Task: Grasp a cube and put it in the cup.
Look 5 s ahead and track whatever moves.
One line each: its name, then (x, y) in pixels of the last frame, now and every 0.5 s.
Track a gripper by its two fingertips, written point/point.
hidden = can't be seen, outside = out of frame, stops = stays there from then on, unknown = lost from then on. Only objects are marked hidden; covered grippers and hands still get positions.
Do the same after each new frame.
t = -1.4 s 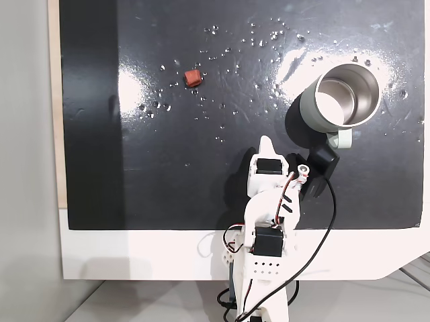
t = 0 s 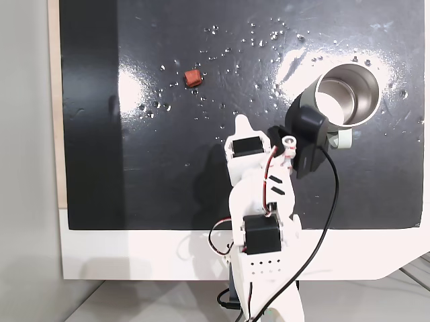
gripper: (242, 117)/(242, 117) (219, 86)/(219, 86) (191, 73)/(191, 73) (187, 75)/(187, 75) (185, 81)/(184, 75) (196, 83)/(193, 57) (198, 84)/(196, 58) (199, 85)/(197, 67) (199, 86)/(198, 79) (198, 63)/(198, 54) (227, 55)/(229, 45)

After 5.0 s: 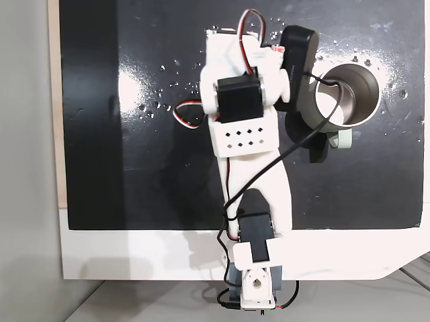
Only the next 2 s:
small red cube: hidden hidden (347, 83) (344, 99) (335, 121)
gripper: (227, 55)/(229, 45) (326, 76)/(332, 67) (352, 96)/(358, 89) (351, 101)/(366, 82) (350, 108)/(366, 89)

